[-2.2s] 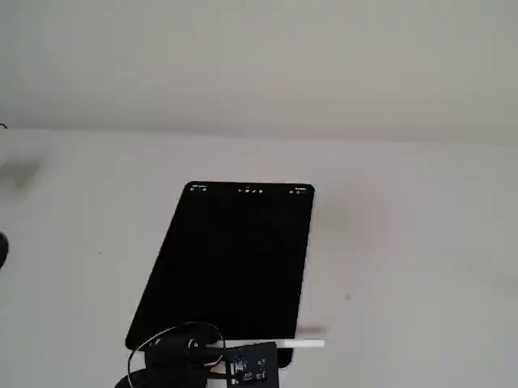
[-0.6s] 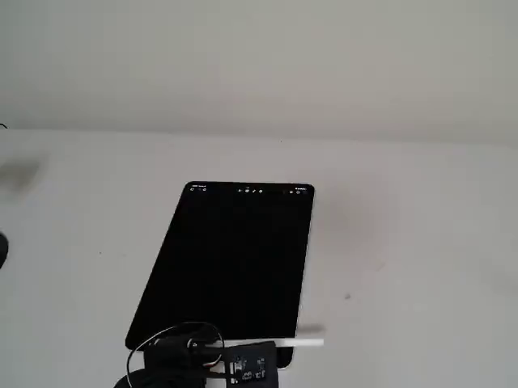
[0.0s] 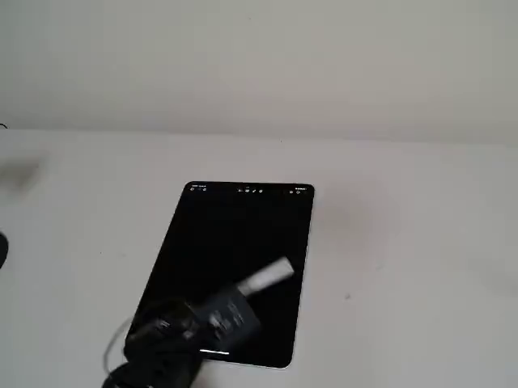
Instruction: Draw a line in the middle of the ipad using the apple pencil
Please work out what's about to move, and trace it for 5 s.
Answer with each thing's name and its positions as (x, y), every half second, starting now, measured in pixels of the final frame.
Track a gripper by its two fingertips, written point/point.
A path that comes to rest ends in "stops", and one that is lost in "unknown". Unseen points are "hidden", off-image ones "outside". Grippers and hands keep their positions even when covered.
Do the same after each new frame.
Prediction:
white Apple Pencil: (235, 294) (176, 215) (190, 182) (212, 176) (217, 178) (222, 180) (222, 182) (218, 192) (214, 208) (209, 222) (208, 225)
black robot gripper: (186, 310)/(191, 318) (165, 247)/(176, 250) (191, 215)/(202, 213) (214, 209)/(225, 207) (218, 211)/(229, 209) (222, 213)/(233, 211) (224, 215)/(234, 213) (221, 225)/(232, 223) (217, 242)/(228, 240) (213, 257)/(224, 254) (212, 259)/(223, 256)

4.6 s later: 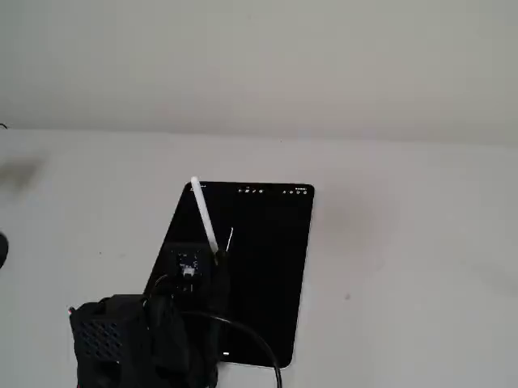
white Apple Pencil: (208, 225) (208, 225) (203, 200) (198, 175) (200, 174) (225, 256) (247, 332) (251, 366) stops
black robot gripper: (212, 259)/(223, 256) (212, 259)/(223, 256) (205, 237)/(217, 234) (195, 213)/(207, 212) (174, 206)/(184, 211) (174, 268)/(179, 278) (193, 326)/(194, 337) (198, 357)/(198, 367) stops

